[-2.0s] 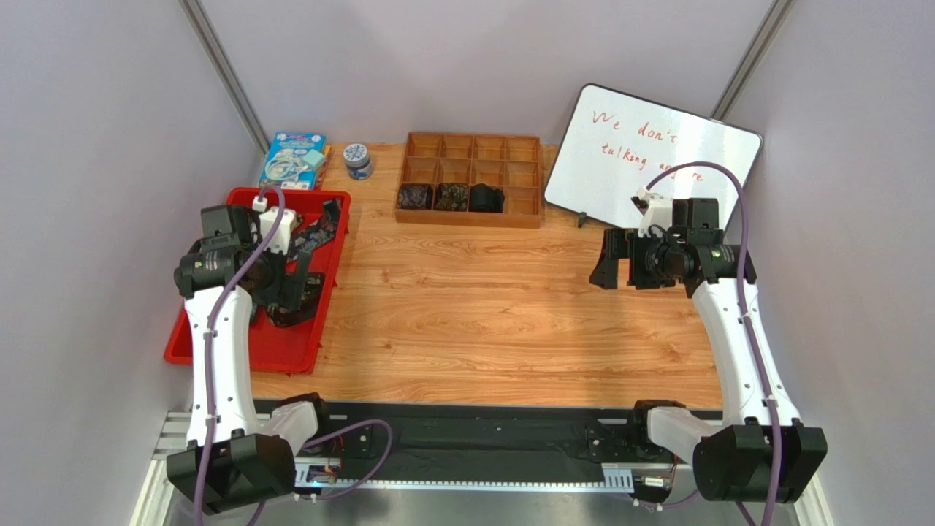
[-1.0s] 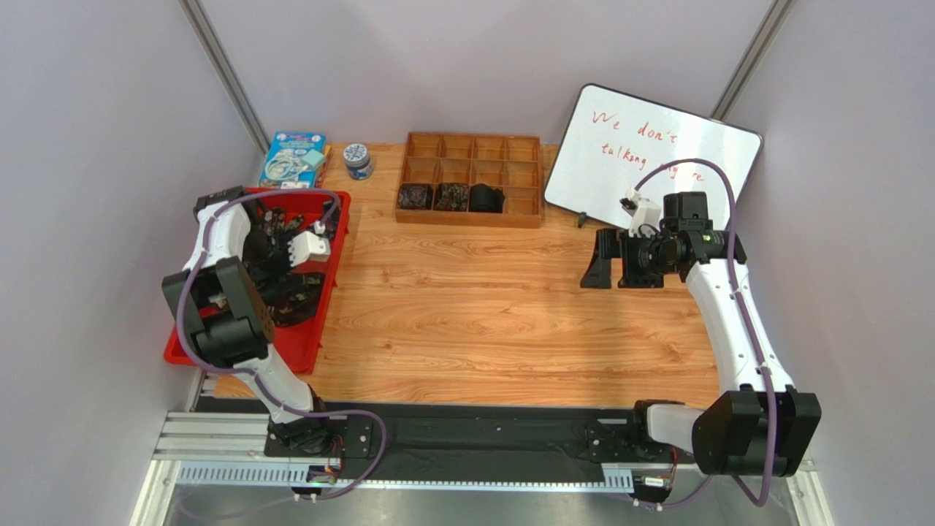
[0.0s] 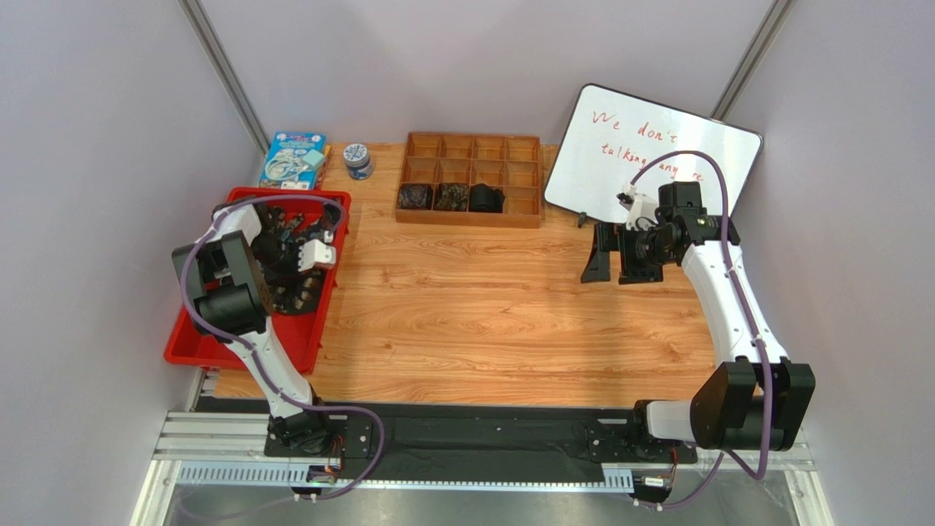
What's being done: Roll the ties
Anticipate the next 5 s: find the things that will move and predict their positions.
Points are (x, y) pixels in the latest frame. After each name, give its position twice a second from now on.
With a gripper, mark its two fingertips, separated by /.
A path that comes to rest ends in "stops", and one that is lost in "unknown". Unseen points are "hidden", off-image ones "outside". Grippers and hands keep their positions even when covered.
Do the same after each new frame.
black tie with gold floral pattern: (292, 283) (294, 243) (278, 179) (377, 178) (439, 239) (523, 278) (532, 326) (532, 326) (532, 326) (531, 326) (521, 329)
robot's left gripper: (296, 288)/(296, 289) (287, 235)/(287, 235) (268, 169)/(268, 169) (365, 164)/(365, 164) (453, 221)/(453, 221) (485, 234)/(508, 271) (455, 246)/(460, 277) (460, 258)/(460, 278) (426, 306)/(425, 317) (467, 229)/(469, 245) (434, 279)/(436, 289)
robot's right gripper: (583, 281)/(619, 282) (583, 278)/(619, 279) (585, 277)/(621, 276) (588, 268)/(622, 271) (604, 254)/(633, 264) (626, 251)/(652, 268) (593, 298)/(618, 304) (579, 322)/(589, 322) (579, 314)/(592, 313) (592, 322)/(601, 319) (592, 328)/(605, 321)

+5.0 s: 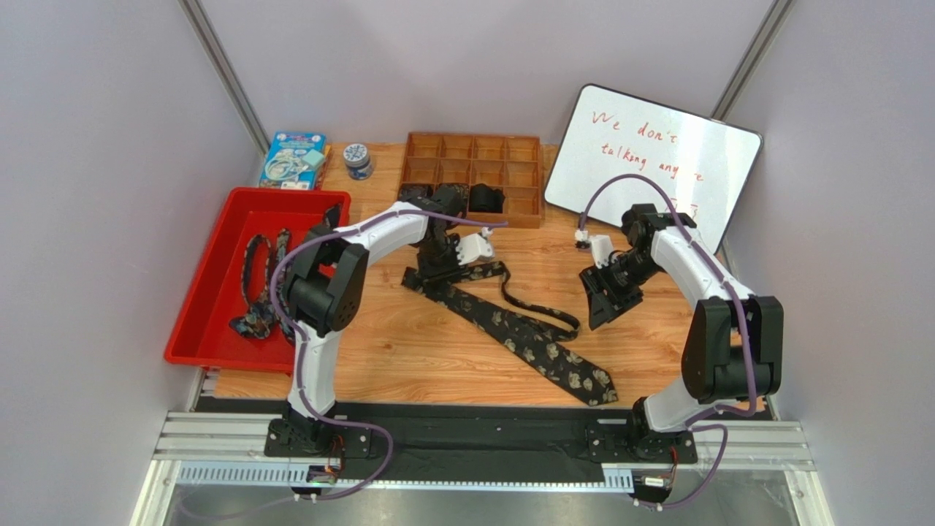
black tie with gold floral pattern: (522, 329) (519, 339) (519, 339) (526, 331) (540, 308) (517, 318) (517, 316) stops
robot's left gripper: (434, 279)/(436, 289) (423, 265)/(433, 285) (465, 269)/(473, 287) (476, 252)/(476, 252) (421, 260)/(421, 260) (386, 303)/(386, 303) (392, 293)/(392, 293) (388, 276)/(388, 276) (385, 291)/(385, 291) (437, 279)/(439, 306) (476, 315)/(473, 335)
robot's right gripper: (592, 328)/(605, 321) (577, 347)/(589, 329) (569, 347)/(576, 330) (584, 310)/(584, 310) (575, 296)/(575, 294) (581, 345)/(587, 316) (564, 327)/(570, 301) (573, 294)/(573, 294) (584, 325)/(584, 325) stops

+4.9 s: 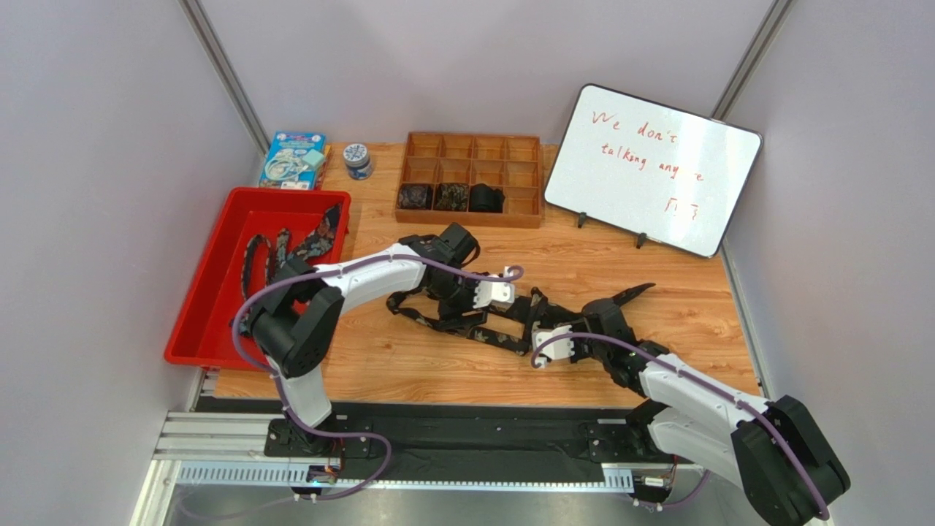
black tie with gold floral pattern: (511, 311) (511, 311) (519, 285) (509, 284) (515, 291) (517, 293) (519, 287) (524, 285) (527, 289) stops
robot's left gripper: (471, 312)/(468, 335) (477, 331)/(476, 335) (473, 231)/(473, 231) (447, 239)/(451, 251) (491, 272)/(482, 297) (502, 285)/(489, 305) (480, 266)/(480, 266) (478, 290)/(478, 290) (472, 293)/(472, 293) (468, 299)/(467, 311) (473, 288)/(474, 300)
robot's right gripper: (583, 322)/(583, 322) (584, 321)/(584, 321) (584, 320)/(584, 320) (563, 305)/(563, 305) (564, 322)/(564, 322) (566, 325)/(566, 325) (578, 309)/(578, 309) (584, 307)/(583, 305) (602, 317)/(599, 287) (592, 288)/(598, 278) (575, 294)/(583, 290)

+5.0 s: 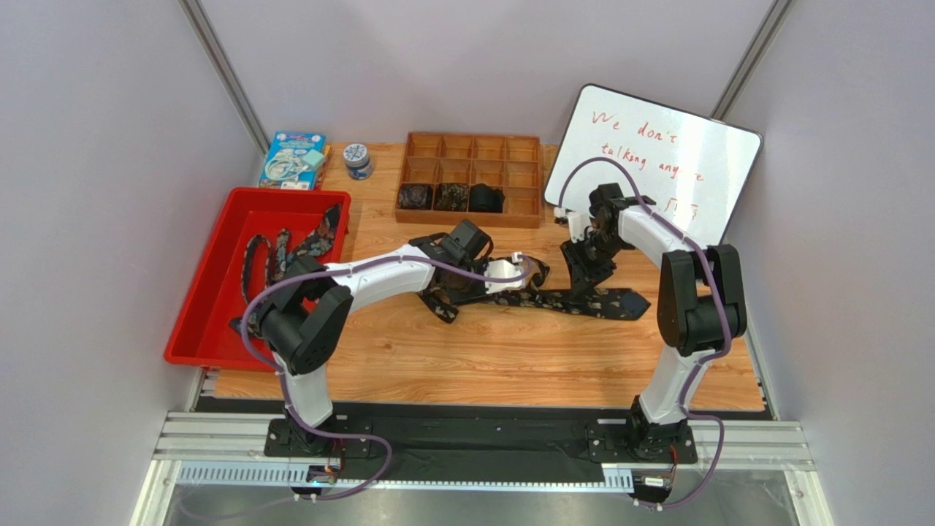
black tie with gold floral pattern: (529, 294) (526, 294) (524, 294) (521, 295) (519, 298) (519, 298) (519, 298) (519, 298) (521, 299) (555, 307) (555, 307)
robot's left gripper: (470, 287)/(472, 302) (473, 251)/(479, 269) (460, 275)/(461, 279) (437, 270)/(437, 270) (414, 278)/(414, 278) (406, 265)/(413, 280) (441, 245)/(449, 275) (457, 260)/(463, 292) (464, 266)/(466, 300) (413, 250)/(428, 283) (398, 285)/(416, 310)
robot's right gripper: (575, 295)/(583, 291) (575, 300)/(581, 299) (577, 301)/(582, 299) (579, 301)/(583, 299) (585, 299)/(590, 297) (588, 297)/(594, 294) (582, 299)/(590, 296) (583, 302)/(593, 297) (591, 302)/(591, 302) (624, 309)/(624, 309) (625, 309)/(625, 309)

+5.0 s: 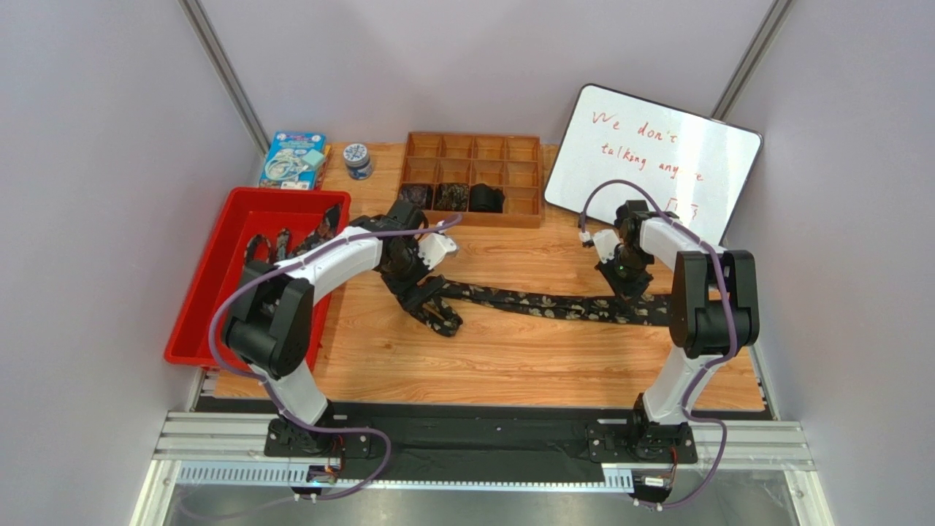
black tie with gold floral pattern: (555, 307) (558, 311) (558, 311) (556, 309) (549, 300) (555, 305) (557, 307) (557, 307) (557, 307) (545, 300) (537, 296)
robot's left gripper: (399, 284)/(417, 310) (377, 258)/(377, 258) (404, 298)/(413, 310) (413, 299)/(413, 299) (374, 217)/(379, 233) (379, 227)/(391, 243) (400, 276)/(413, 283) (405, 269)/(416, 275) (413, 267)/(413, 267) (382, 233)/(382, 233) (348, 230)/(348, 230)
robot's right gripper: (625, 309)/(625, 309) (632, 311)/(632, 311) (634, 312)/(634, 312) (634, 312)/(634, 312) (634, 312)/(634, 312) (644, 322)/(644, 322) (644, 322)/(644, 322) (644, 322)/(644, 322) (644, 322)/(644, 322) (647, 328)/(647, 328) (647, 330)/(647, 330)

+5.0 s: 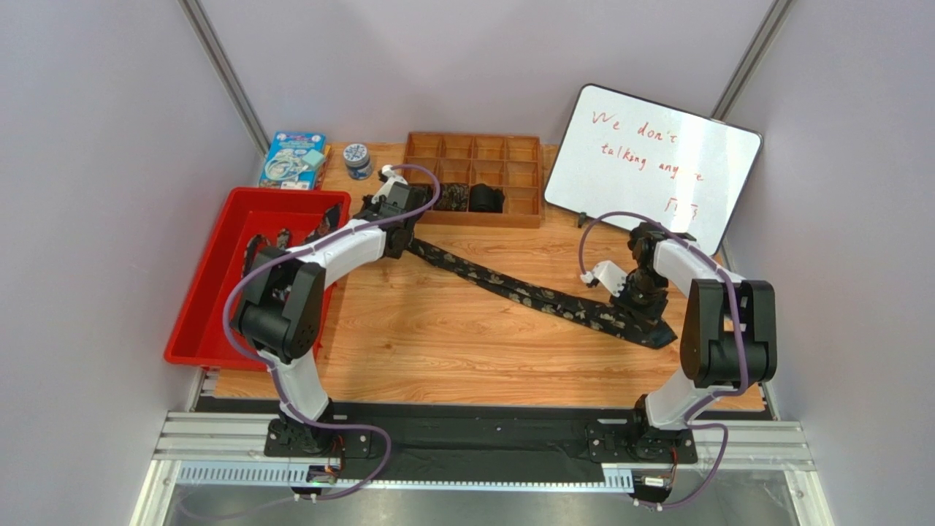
black tie with gold floral pattern: (536, 295) (536, 295) (536, 295) (580, 320) stops
robot's left gripper: (348, 230)/(348, 230) (338, 219)/(371, 229) (349, 215)/(378, 237) (372, 242)/(389, 262) (389, 268)/(403, 278) (386, 274)/(406, 279) (381, 276)/(402, 279) (385, 266)/(409, 269) (412, 257)/(422, 261) (420, 259)/(432, 263) (427, 265)/(438, 272)
robot's right gripper: (647, 331)/(647, 331) (603, 300)/(610, 289) (582, 318)/(583, 314) (643, 348)/(644, 338) (529, 291)/(534, 274) (442, 271)/(447, 256) (441, 274)/(443, 269) (442, 246)/(442, 246) (448, 235)/(448, 235) (458, 227)/(458, 227) (478, 211)/(478, 211)

